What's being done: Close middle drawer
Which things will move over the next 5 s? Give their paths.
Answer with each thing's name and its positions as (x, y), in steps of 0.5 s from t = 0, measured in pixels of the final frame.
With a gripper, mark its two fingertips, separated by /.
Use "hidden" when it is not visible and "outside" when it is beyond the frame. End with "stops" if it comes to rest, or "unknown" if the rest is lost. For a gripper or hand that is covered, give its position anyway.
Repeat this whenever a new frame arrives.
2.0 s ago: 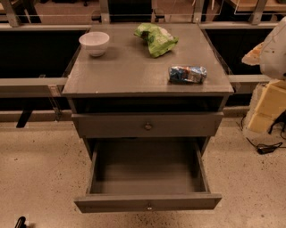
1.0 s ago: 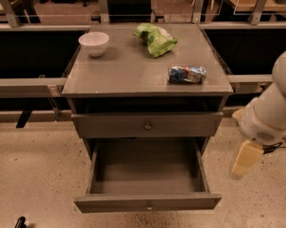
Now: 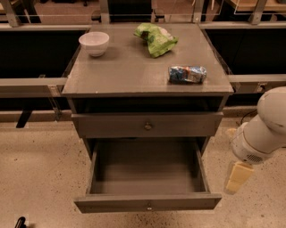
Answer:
robot gripper: (227, 131)/(228, 192) (222, 143)/(223, 201) (219, 146)/(221, 203) (213, 156)/(216, 206) (201, 181)/(203, 213) (193, 200)/(194, 216) (193, 206)/(194, 209) (189, 207)/(189, 210) (186, 208)/(187, 211) (183, 208)/(183, 212) (181, 209)/(182, 214)

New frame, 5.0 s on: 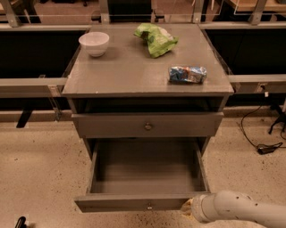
gray middle drawer with knob: (148, 175) (148, 175) (148, 175) (148, 169) (147, 167) stops
robot gripper: (181, 209)/(182, 214) (181, 208)/(182, 217) (181, 207)/(182, 221) (184, 194)/(188, 226) (181, 192)/(184, 219) (175, 196)/(177, 206) (169, 195)/(170, 198) (168, 194)/(169, 198) (165, 200)/(166, 204) (161, 207)/(162, 211) (157, 210)/(158, 214)

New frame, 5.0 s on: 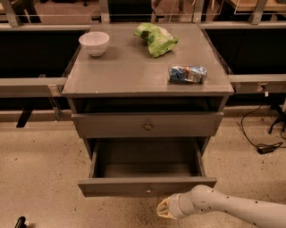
gray middle drawer with knob: (147, 166) (147, 166) (147, 166) (147, 165) (147, 165) (147, 164) (147, 164) (147, 163) (147, 159) (147, 155) (147, 154)
robot gripper: (157, 210)/(158, 214) (155, 212)/(156, 216) (153, 215)/(154, 218) (152, 212)/(154, 216) (152, 210)/(153, 213) (151, 209)/(152, 213) (149, 213)/(150, 217) (150, 211)/(151, 214) (149, 205)/(150, 208) (146, 197)/(148, 200) (145, 198)/(147, 200)

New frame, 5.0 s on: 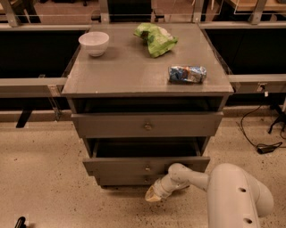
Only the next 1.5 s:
gray middle drawer with knob: (147, 154) (147, 151) (147, 149) (147, 148)
robot gripper: (145, 198)/(147, 200) (145, 192)/(146, 195) (145, 188)/(147, 190) (145, 185)/(147, 188)

